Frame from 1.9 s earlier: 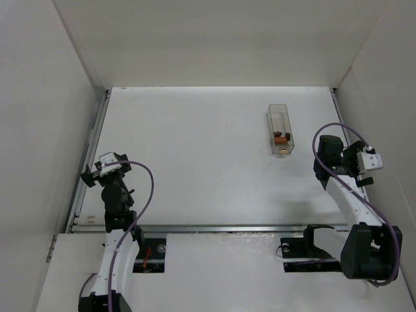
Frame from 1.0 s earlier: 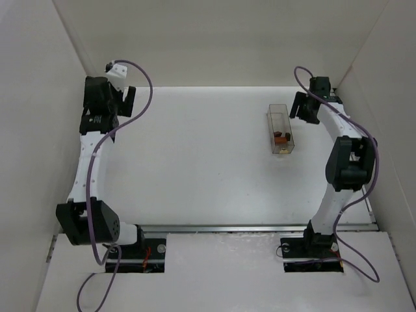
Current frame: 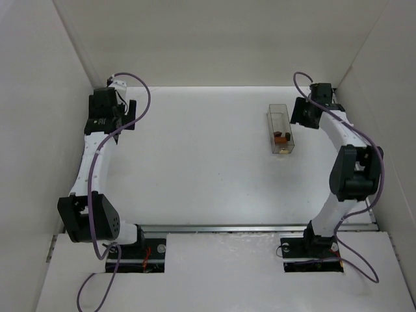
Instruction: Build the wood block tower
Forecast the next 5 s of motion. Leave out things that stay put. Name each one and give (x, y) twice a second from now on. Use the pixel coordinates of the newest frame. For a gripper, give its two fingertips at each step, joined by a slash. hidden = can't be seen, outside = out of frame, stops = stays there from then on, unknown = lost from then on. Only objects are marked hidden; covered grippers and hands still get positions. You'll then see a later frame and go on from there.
clear plastic box: (280, 129) (280, 129) (280, 129) (283, 129) (283, 129) (283, 127) (293, 128) (278, 133) (274, 135) stops
orange wooden cylinder: (280, 140) (280, 140) (280, 140) (283, 140) (283, 140) (280, 137) (291, 141) (279, 147) (276, 145) stops
dark brown wooden cube: (288, 136) hidden (288, 136) (290, 136) (291, 136) (289, 135) hidden hidden hidden (276, 137) (276, 137)
reddish-brown triangular block: (278, 134) (278, 134) (278, 134) (279, 134) (280, 133) (278, 130) (288, 133) hidden hidden (273, 140) (273, 140)
robot's left gripper: (100, 118)/(126, 121) (103, 118)/(129, 121) (106, 118)/(132, 121) (105, 119)/(131, 122) (108, 122)/(133, 125) (108, 122)/(133, 125) (108, 121)/(133, 125) (108, 121)/(133, 125) (108, 122)/(133, 126) (111, 122)/(136, 126) (112, 122)/(137, 126)
robot's right gripper: (291, 122)/(305, 125) (279, 146)/(293, 148) (282, 124)/(292, 126) (286, 122)/(295, 124) (293, 124)/(298, 125) (293, 126)/(293, 126) (303, 123)/(303, 123) (280, 128)/(283, 126) (257, 129)/(275, 122) (269, 126)/(290, 128) (268, 132)/(287, 134)

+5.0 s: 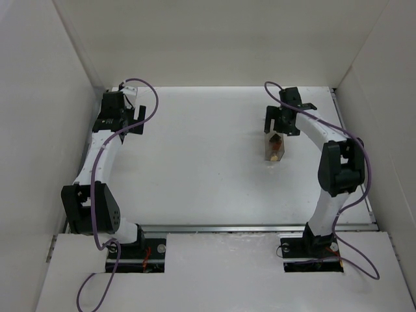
clear plastic box: (274, 135) (275, 134) (279, 129) (278, 133) (280, 132) (291, 132) (303, 127) (300, 129) stops
orange wooden cylinder: (276, 145) (277, 144) (281, 138) (274, 149) (267, 155) (255, 146) (246, 141) (241, 137) (239, 135) (237, 135) hidden
dark brown wooden cube: (276, 137) (277, 137) (276, 134) hidden (269, 145) stops
reddish-brown triangular block: (273, 140) (274, 139) (276, 135) hidden hidden (259, 138) stops
robot's left gripper: (112, 122)/(137, 126) (113, 122)/(137, 127) (113, 122)/(138, 127) (114, 124)/(138, 129) (114, 125)/(139, 130) (114, 126)/(139, 130) (118, 126)/(142, 131) (152, 132)/(171, 145) (200, 114)/(216, 130) (226, 123)/(240, 137) (227, 127)/(237, 137)
robot's right gripper: (268, 132)/(287, 134) (270, 133)/(284, 134) (273, 130)/(287, 127) (272, 138)/(283, 132) (267, 135)/(279, 130) (286, 129)/(300, 129) (304, 125)/(312, 131) (299, 130)/(312, 137) (312, 109)/(331, 116) (294, 105)/(315, 112) (284, 109)/(304, 115)

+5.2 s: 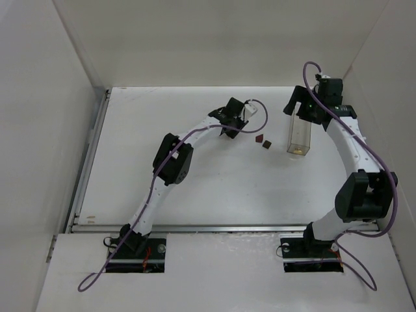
robot's left gripper: (231, 131)/(234, 134) (222, 132)/(225, 136) (232, 106)/(235, 113) (239, 117)/(241, 124) (241, 117)/(243, 123) (241, 118)/(243, 125) (226, 117)/(237, 140) (169, 129)/(190, 143) (158, 136)/(181, 147) stops
robot's right gripper: (284, 110)/(303, 116) (274, 106)/(291, 111) (248, 116)/(259, 115) (243, 116)/(251, 116) (243, 117)/(247, 118) (244, 118)/(247, 118) (252, 112)/(258, 113) (235, 134)/(241, 133) (229, 141)/(236, 141) (229, 145)/(235, 144) (229, 145)/(235, 144)

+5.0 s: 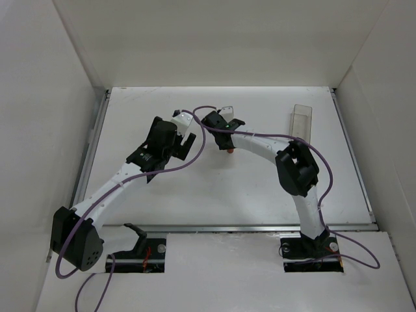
dark brown wooden cube: hidden (266, 144) (266, 144) (266, 144) (266, 144) (268, 145) (243, 131) (230, 144) stops
robot's right gripper: (228, 145)/(235, 144) (222, 146)/(239, 143) (272, 117)/(288, 122) (271, 133)/(280, 138) (264, 142)/(274, 146) (266, 143)/(272, 145) (241, 128)/(248, 128) (228, 143)/(234, 142) stops

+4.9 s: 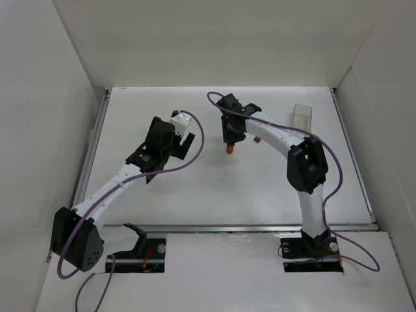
dark brown wooden cube: (231, 142) (230, 143) (230, 142) (230, 142) (231, 143) (250, 153) (252, 153) (254, 153) (253, 152) (235, 128) (232, 139)
robot's right gripper: (228, 141)/(234, 141) (228, 142)/(234, 142) (227, 142)/(234, 141) (226, 141)/(235, 141) (229, 139)/(245, 139) (258, 136)/(274, 138) (248, 148)/(263, 148) (250, 155)/(263, 153) (252, 152)/(257, 151) (232, 125)/(239, 125) (230, 138)/(236, 138)

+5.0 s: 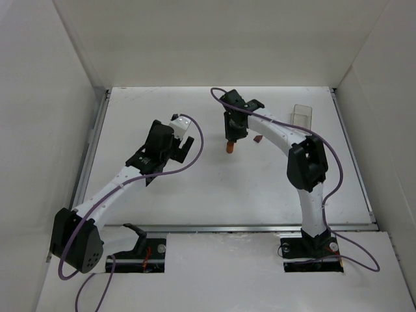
reddish-brown triangular block: (258, 138) (258, 138) (258, 138) (258, 138) (258, 138) (258, 138) (258, 138) (258, 138) (255, 128) (245, 105) (239, 105)
robot's left gripper: (160, 136)/(182, 148) (160, 136)/(182, 148) (160, 137)/(182, 148) (160, 137)/(182, 148) (160, 137)/(182, 148) (160, 137)/(182, 148) (159, 138)/(181, 149) (159, 137)/(181, 149) (162, 136)/(184, 148) (198, 81)/(217, 101) (223, 99)/(228, 114)
robot's right gripper: (230, 138)/(236, 138) (228, 141)/(235, 140) (228, 141)/(234, 141) (226, 142)/(236, 142) (225, 137)/(243, 137) (260, 127)/(273, 132) (257, 135)/(264, 137) (259, 138)/(261, 138) (261, 127)/(263, 128) (247, 97)/(249, 95) (239, 110)/(240, 107)

